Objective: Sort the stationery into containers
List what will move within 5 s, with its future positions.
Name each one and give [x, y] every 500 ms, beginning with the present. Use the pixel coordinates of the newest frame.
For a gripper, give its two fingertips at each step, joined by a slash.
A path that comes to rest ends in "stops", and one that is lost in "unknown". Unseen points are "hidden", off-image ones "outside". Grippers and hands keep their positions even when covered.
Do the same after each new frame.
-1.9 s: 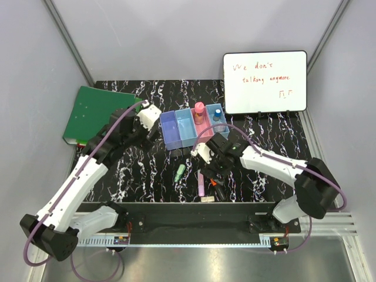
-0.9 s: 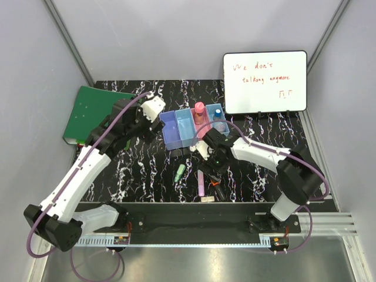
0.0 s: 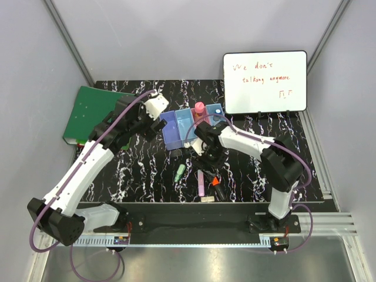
black highlighter with orange cap: [218, 189] [218, 189] [218, 189] [219, 188] [220, 188] [220, 188] [228, 186] [230, 184] [228, 167] [214, 138] [190, 114]
robot's left gripper: [139, 111]/[156, 128] [138, 107]/[156, 123] [138, 106]/[156, 123] [139, 106]/[156, 122] [140, 106]/[157, 123] [142, 105]/[158, 122] [143, 100]/[159, 117] [142, 99]/[159, 117] [141, 105]/[158, 122] [130, 108]/[150, 121] [123, 107]/[146, 117]
robot's right gripper: [211, 181]/[219, 169] [209, 180]/[217, 168] [206, 177]/[216, 167] [212, 181]/[221, 170] [217, 186]/[224, 175] [216, 188]/[222, 176] [218, 182]/[220, 178] [219, 181]/[221, 178] [218, 163]/[219, 159] [208, 132]/[210, 129] [181, 104]/[184, 101]

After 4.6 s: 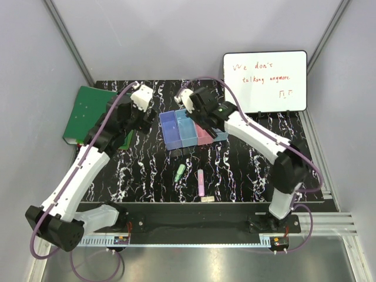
black highlighter with orange cap: [209, 129] [187, 113] [183, 116] [182, 124] [184, 125] stops
robot's left gripper: [127, 108]/[148, 118] [122, 107]/[145, 117] [120, 106]/[143, 116] [120, 105]/[143, 115] [120, 108]/[142, 120] [117, 108]/[140, 121] [121, 107]/[143, 120] [128, 109]/[148, 123] [135, 119]/[152, 136] [134, 116]/[151, 133] [134, 111]/[151, 129]
robot's right gripper: [201, 122]/[203, 119] [177, 103]/[180, 100] [175, 108]/[178, 105] [172, 110]/[181, 101] [185, 119]/[196, 107] [205, 171]/[211, 161] [203, 180]/[210, 173] [198, 174]/[206, 168] [203, 176]/[210, 168] [200, 181]/[208, 174] [196, 179]/[203, 172]

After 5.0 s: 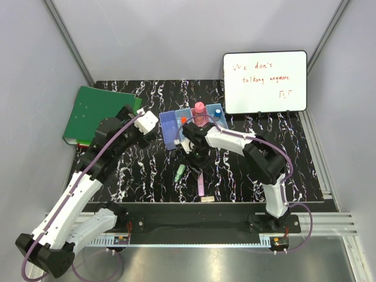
pink highlighter: [201, 183] [201, 184] [201, 184] [202, 181] [205, 160] [198, 131] [189, 111] [184, 117] [183, 124] [185, 125] [189, 126]
robot's left gripper: [134, 112]/[151, 129] [132, 109]/[150, 126] [132, 106]/[150, 123] [132, 106]/[150, 123] [131, 107]/[150, 123] [133, 107]/[152, 122] [134, 105]/[154, 118] [126, 101]/[148, 115] [122, 99]/[144, 114] stops
robot's right gripper: [196, 179]/[204, 172] [198, 182]/[201, 178] [196, 185]/[200, 180] [200, 179]/[200, 178] [204, 158]/[204, 157] [194, 128]/[194, 128] [189, 104]/[190, 104] [184, 114]/[185, 114] [182, 120]/[183, 120] [180, 121]/[185, 119] [181, 123]/[187, 119]

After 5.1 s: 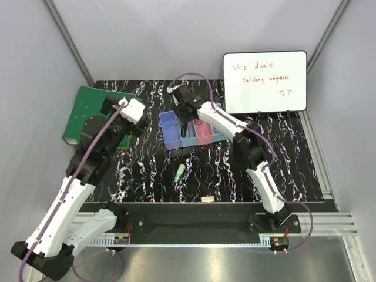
robot's left gripper: [121, 99]/[143, 113] [122, 117]/[142, 132] [121, 115]/[142, 130] [123, 113]/[143, 129] [123, 113]/[143, 128] [123, 113]/[143, 129] [123, 113]/[144, 129] [124, 112]/[144, 127] [124, 111]/[144, 126] [120, 112]/[142, 126] [112, 114]/[135, 124]
robot's right gripper: [182, 122]/[188, 118] [198, 126]/[203, 119] [213, 183]/[212, 175] [213, 196]/[211, 187] [206, 193]/[203, 183] [204, 188]/[202, 177] [207, 197]/[205, 186] [207, 199]/[205, 189] [205, 194]/[205, 194] [202, 183]/[202, 183] [191, 147]/[191, 147]

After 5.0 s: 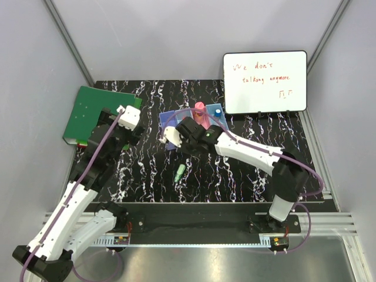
robot's left gripper: [112, 114]/[135, 124] [109, 114]/[133, 123] [108, 114]/[132, 123] [108, 115]/[133, 125] [110, 115]/[134, 126] [132, 121]/[151, 137] [158, 139]/[170, 155] [168, 154]/[183, 167] [169, 162]/[184, 173] [173, 164]/[184, 172] [178, 167]/[181, 169]
robot's right gripper: [191, 149]/[191, 149] [179, 135]/[179, 135] [174, 132]/[174, 132] [169, 129]/[172, 124] [168, 129]/[176, 117] [187, 115]/[200, 100] [209, 101]/[227, 85] [216, 99]/[235, 83] [216, 101]/[235, 85] [218, 100]/[237, 84] [219, 99]/[238, 84]

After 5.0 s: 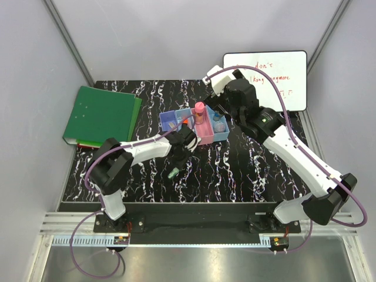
small green highlighter: [175, 172] [173, 167] [170, 151] [166, 129] [169, 124] [169, 125] [171, 127] [173, 129] stops
robot's left gripper: [178, 167]/[181, 169] [177, 162]/[181, 165] [172, 149]/[176, 152] [167, 121]/[172, 123] [171, 118]/[175, 119] [167, 120]/[172, 121] [168, 122]/[173, 123] [161, 116]/[179, 119] [149, 109]/[169, 115] [121, 109]/[144, 118] [124, 127]/[145, 139]
robot's right gripper: [219, 99]/[238, 84] [219, 100]/[238, 85] [219, 103]/[237, 86] [230, 102]/[249, 89] [231, 100]/[251, 87] [230, 100]/[250, 87] [230, 100]/[250, 87] [230, 102]/[250, 87] [230, 103]/[251, 88] [237, 121]/[258, 106] [239, 138]/[260, 123]

